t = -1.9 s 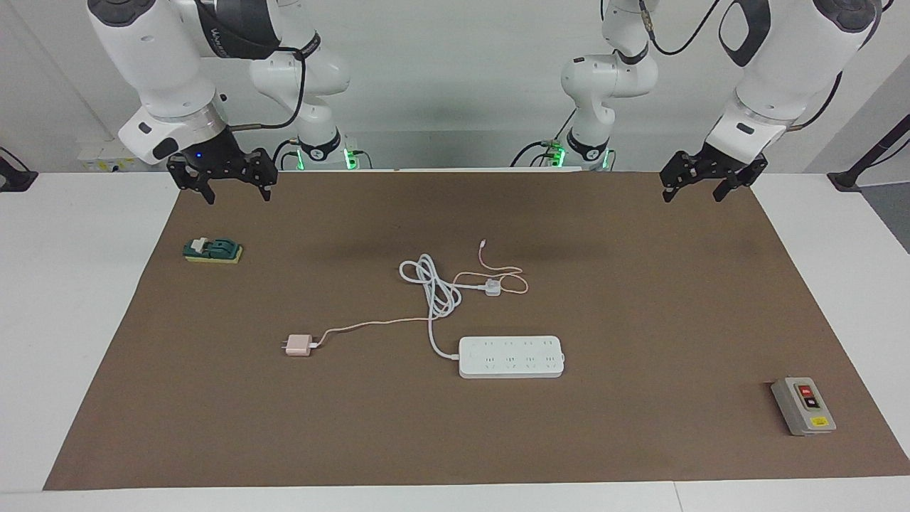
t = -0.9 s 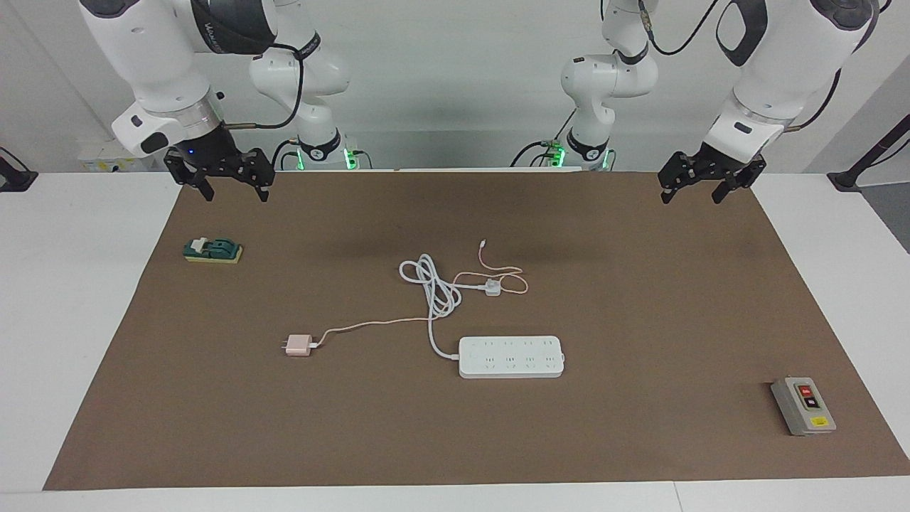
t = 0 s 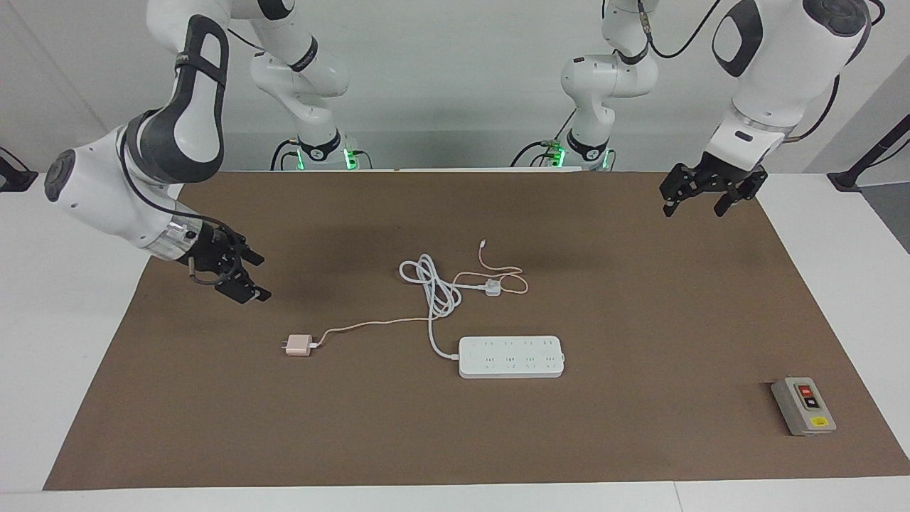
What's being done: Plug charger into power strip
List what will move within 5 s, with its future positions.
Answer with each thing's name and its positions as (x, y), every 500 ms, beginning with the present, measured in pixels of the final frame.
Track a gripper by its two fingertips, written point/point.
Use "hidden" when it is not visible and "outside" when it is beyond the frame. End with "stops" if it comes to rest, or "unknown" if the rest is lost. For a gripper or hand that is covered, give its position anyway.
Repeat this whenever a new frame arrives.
pink charger with cable: (299, 344) (299, 344) (299, 344) (299, 344) (299, 344) (300, 342) (313, 340) (351, 323) (421, 298) (491, 280) (509, 274)
robot's left gripper: (669, 213)/(716, 213) (660, 231)/(705, 230) (656, 231)/(701, 231) (641, 226)/(686, 227) (623, 226)/(665, 231) (614, 226)/(651, 234) (600, 230)/(623, 242) (611, 238)/(617, 253) (572, 278)/(567, 292) (548, 288)/(539, 306) (536, 271)/(526, 291)
robot's right gripper: (262, 265)/(268, 298) (282, 293)/(281, 330) (288, 312)/(285, 350) (293, 322)/(291, 359) (298, 326)/(295, 362) (302, 336)/(300, 354) (313, 335)/(313, 354) (351, 317)/(353, 337) (423, 291)/(426, 312) (485, 275)/(489, 295) (502, 268)/(506, 288)

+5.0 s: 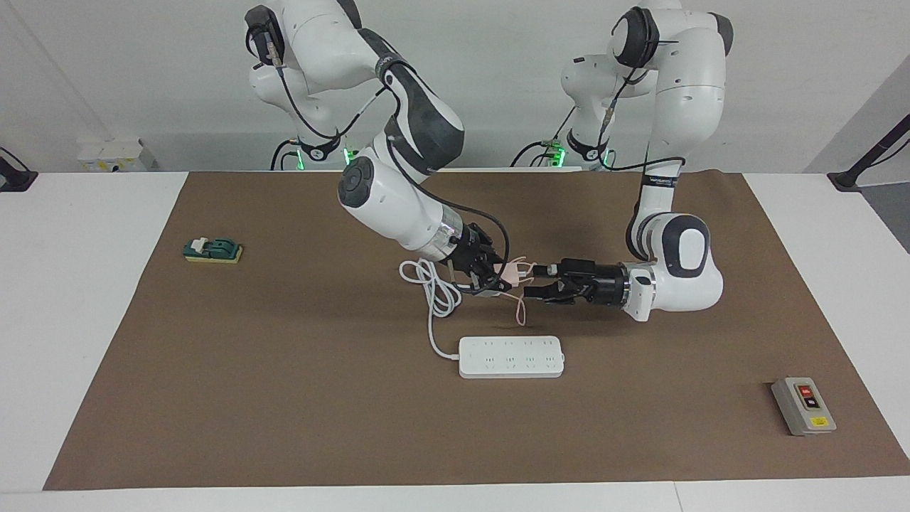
pink charger with cable: (509, 274) (510, 274) (510, 276) (510, 276) (509, 280) (509, 280) (519, 281) (563, 284) (601, 286) (589, 291) (580, 314)
robot's left gripper: (536, 273)/(527, 292) (534, 257)/(525, 279) (516, 262)/(510, 285) (508, 263)/(504, 284) (503, 269)/(501, 279) (503, 270)/(501, 278) (513, 273)/(512, 281) (558, 274)/(561, 284) (601, 276)/(609, 287) (586, 286)/(596, 298) (584, 319)/(591, 332)
robot's right gripper: (502, 268)/(506, 288) (503, 267)/(507, 287) (502, 267)/(506, 288) (502, 268)/(506, 288) (501, 269)/(505, 289) (501, 269)/(504, 290) (490, 263)/(492, 304) (423, 276)/(422, 318) (323, 262)/(343, 293) (259, 257)/(302, 270) (215, 224)/(267, 221)

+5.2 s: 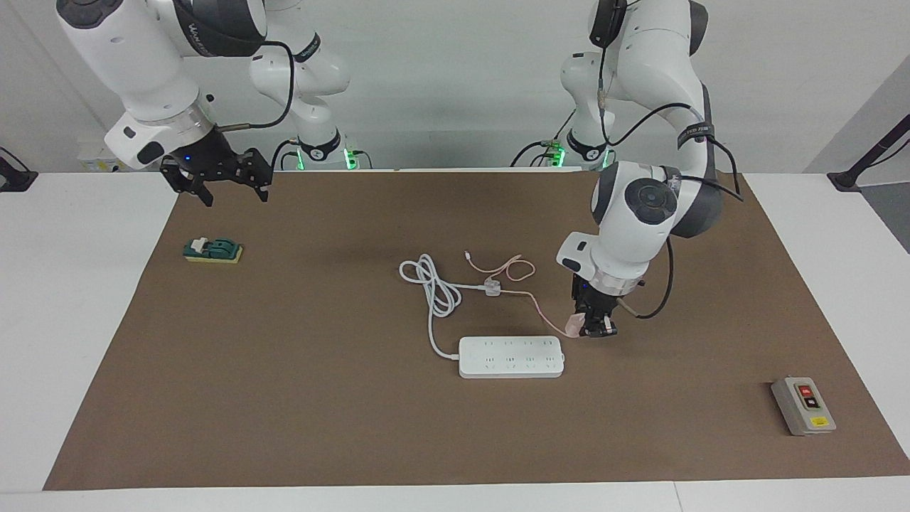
pink charger with cable: (576, 324) (561, 337) (553, 337) stops
robot's left gripper: (579, 321)/(584, 334) (565, 337)/(568, 349) (556, 335)/(559, 347) stops
robot's right gripper: (212, 201)/(263, 197) (201, 198)/(253, 196) stops

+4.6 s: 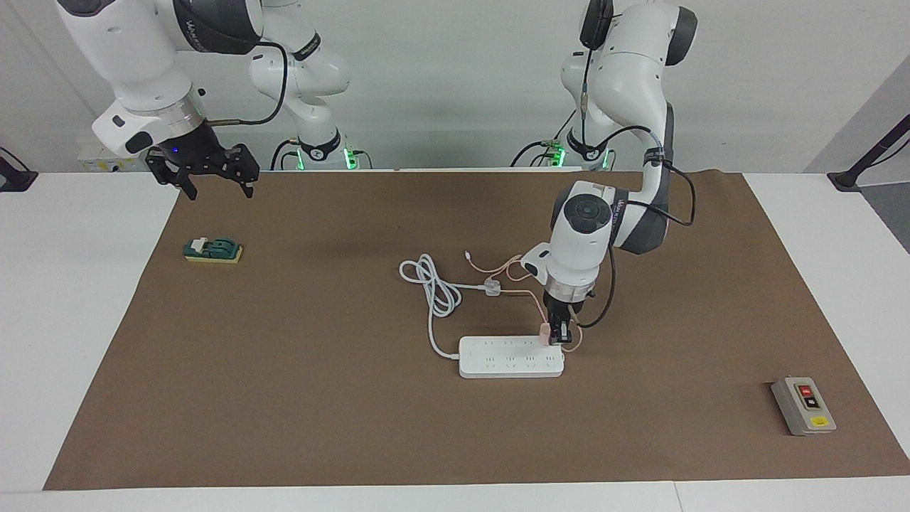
robot's left gripper: (552, 332)/(554, 344) (552, 334)/(553, 346) (552, 335)/(553, 347) (552, 335)/(553, 347) (552, 335)/(553, 347) (543, 324)/(548, 359) (546, 287)/(560, 326) (573, 214)/(608, 247) (617, 193)/(667, 208) (624, 187)/(673, 195) (634, 186)/(684, 191)

